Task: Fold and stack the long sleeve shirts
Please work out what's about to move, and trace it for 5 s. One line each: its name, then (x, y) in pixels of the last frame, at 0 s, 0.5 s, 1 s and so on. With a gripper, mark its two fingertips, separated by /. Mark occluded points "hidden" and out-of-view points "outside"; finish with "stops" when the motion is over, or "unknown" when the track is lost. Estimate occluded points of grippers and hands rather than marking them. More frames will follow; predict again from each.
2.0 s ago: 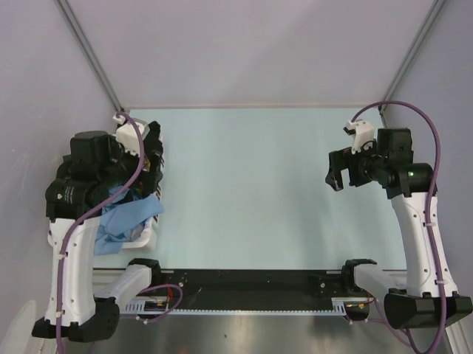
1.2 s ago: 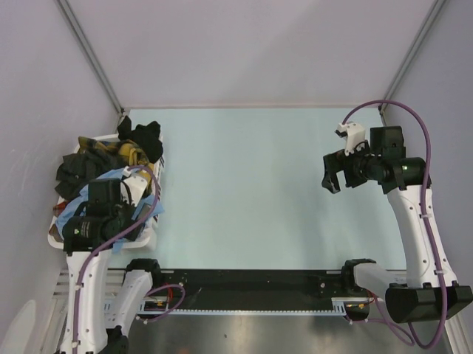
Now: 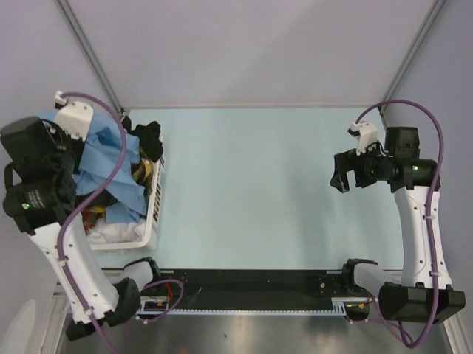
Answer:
light blue long sleeve shirt: (103, 164) (190, 129) (267, 125) (285, 185) (285, 194) (286, 196) (289, 194) (295, 186) (298, 178) (287, 165) (280, 183)
robot's left gripper: (64, 147)/(64, 147) (184, 80)/(184, 80) (235, 55)/(235, 55) (215, 170)/(230, 188) (228, 207)/(239, 226) (241, 205)/(253, 218) (227, 178)/(227, 178) (239, 188)/(252, 203) (259, 199)/(259, 199) (204, 123)/(204, 123) (191, 47)/(191, 47)
robot's right gripper: (331, 183)/(355, 173) (335, 177)/(358, 169) (335, 170)/(358, 165) (331, 176)/(352, 171) (309, 198)/(327, 189) (275, 193)/(289, 183) (296, 160)/(296, 160) (334, 149)/(334, 149) (338, 135)/(338, 135) (352, 109)/(352, 109) (279, 162)/(279, 162)

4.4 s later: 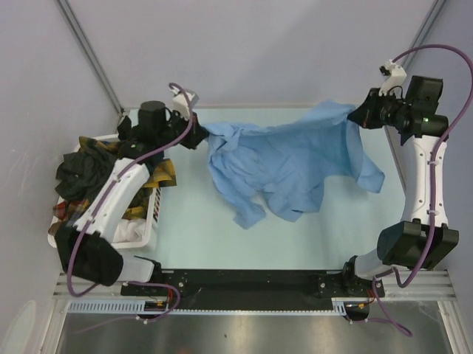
light blue long sleeve shirt: (288, 161) (282, 179) (275, 197) (270, 212) (271, 211) (271, 210) (271, 210) (270, 209) (268, 206) stops
robot's left gripper: (209, 133)/(209, 133) (189, 66)/(189, 66) (299, 89)/(299, 89) (249, 188)/(256, 209) (209, 198)/(223, 215) (217, 190)/(218, 191) (215, 179)/(217, 181) (211, 193)/(218, 199) (214, 167)/(214, 167) (205, 156)/(216, 168) (239, 128)/(250, 144)
robot's right gripper: (350, 116)/(350, 116) (296, 148)/(296, 148) (315, 162)/(327, 156) (357, 175)/(369, 175) (310, 170)/(327, 164) (326, 165)/(326, 165) (314, 166)/(328, 169) (312, 175)/(312, 175) (376, 196)/(376, 196) (378, 203)/(396, 196) (308, 170)/(321, 166)

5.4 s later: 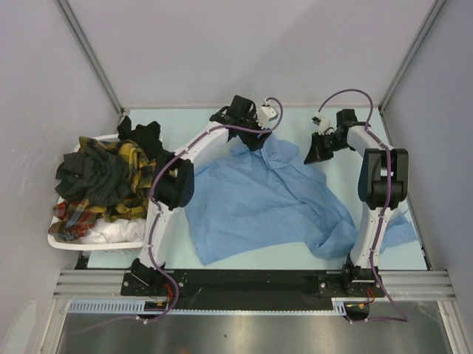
robot's left gripper: (253, 134)/(262, 147) (253, 140)/(253, 140) (260, 169)/(260, 169) (262, 167)/(262, 167) (257, 163)/(257, 163) (258, 164)/(258, 164) (258, 164)/(258, 164) (257, 169)/(257, 169) (259, 166)/(259, 166) (259, 170)/(259, 170) (258, 171)/(258, 171)
robot's right gripper: (306, 163)/(306, 163) (336, 162)/(336, 162) (348, 179)/(363, 180) (302, 165)/(315, 153) (285, 167)/(294, 153) (279, 167)/(286, 153) (277, 172)/(282, 160) (291, 152)/(291, 152) (275, 172)/(281, 157) (278, 161)/(279, 159) (297, 142)/(298, 140)

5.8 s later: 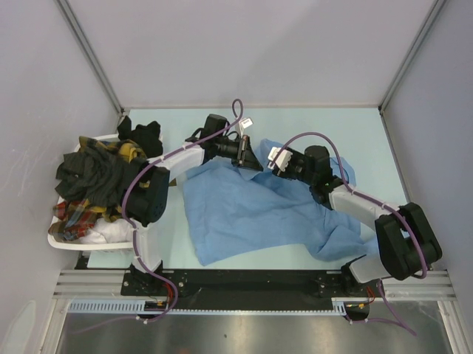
light blue long sleeve shirt: (273, 204) (274, 204) (276, 205) (279, 209) (284, 213) (290, 218) (287, 204) (274, 211) stops
robot's left gripper: (263, 169)/(263, 169) (262, 169)/(262, 169) (249, 170)/(249, 170) (234, 162)/(239, 167) (223, 174)/(232, 186) (222, 179)/(229, 192) (220, 163)/(220, 163) (212, 154)/(214, 154) (238, 149)/(250, 163) (285, 199)/(292, 225) (278, 202)/(277, 220)
robot's right gripper: (277, 164)/(282, 154) (285, 155)/(285, 155) (294, 155)/(294, 155) (307, 227)/(308, 225) (299, 175)/(310, 167) (286, 163)/(286, 163) (292, 92)/(292, 92) (297, 227)/(296, 205) (318, 184)/(323, 171) (325, 193)/(339, 174) (330, 189)/(348, 172)

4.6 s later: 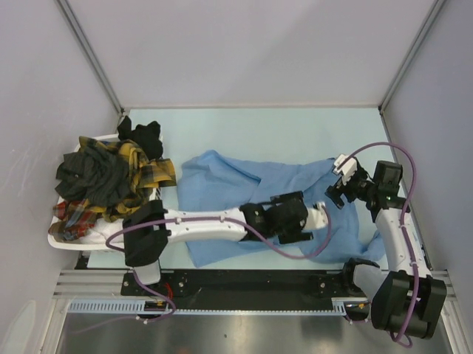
robot's left gripper: (286, 201)/(293, 227) (277, 203)/(276, 218) (275, 182)/(275, 182) (277, 187)/(277, 187) (279, 187)/(279, 187) (227, 151)/(240, 168) (209, 155)/(215, 166) (195, 170)/(202, 186) (201, 161)/(201, 178) (201, 170)/(201, 174) (199, 170)/(199, 182)
robot's right gripper: (326, 192)/(340, 174) (330, 189)/(348, 172) (319, 186)/(334, 166) (293, 190)/(300, 173) (292, 171)/(293, 169) (324, 163)/(324, 163) (329, 184)/(329, 184) (333, 189)/(333, 189) (333, 190)/(333, 190) (336, 186)/(336, 186) (337, 180)/(337, 180)

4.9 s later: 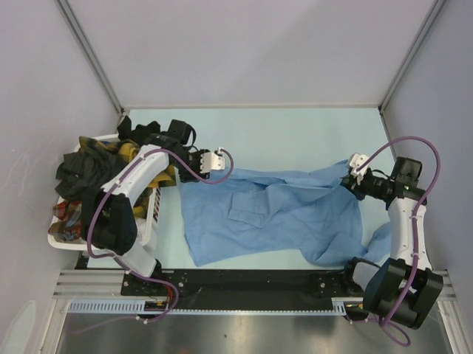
light blue long sleeve shirt: (275, 214) (275, 214) (275, 214) (278, 180) (296, 131) (299, 137) (284, 196) (275, 221) (270, 193) (274, 184) (275, 186)
robot's left gripper: (199, 170)/(199, 181) (201, 167)/(200, 182) (200, 176)/(200, 176) (196, 107)/(196, 107) (177, 73)/(177, 73) (97, 42)/(97, 42) (194, 123)/(194, 123) (206, 157)/(206, 157) (208, 131)/(208, 131) (200, 121)/(211, 132) (201, 134)/(214, 146)
robot's right gripper: (337, 180)/(337, 180) (337, 180)/(337, 180) (337, 179)/(337, 179) (361, 112)/(361, 112) (404, 69)/(404, 69) outside (379, 104)/(379, 104) (339, 147)/(339, 147) (328, 124)/(328, 124) (338, 115)/(351, 104) (351, 155)/(362, 154)

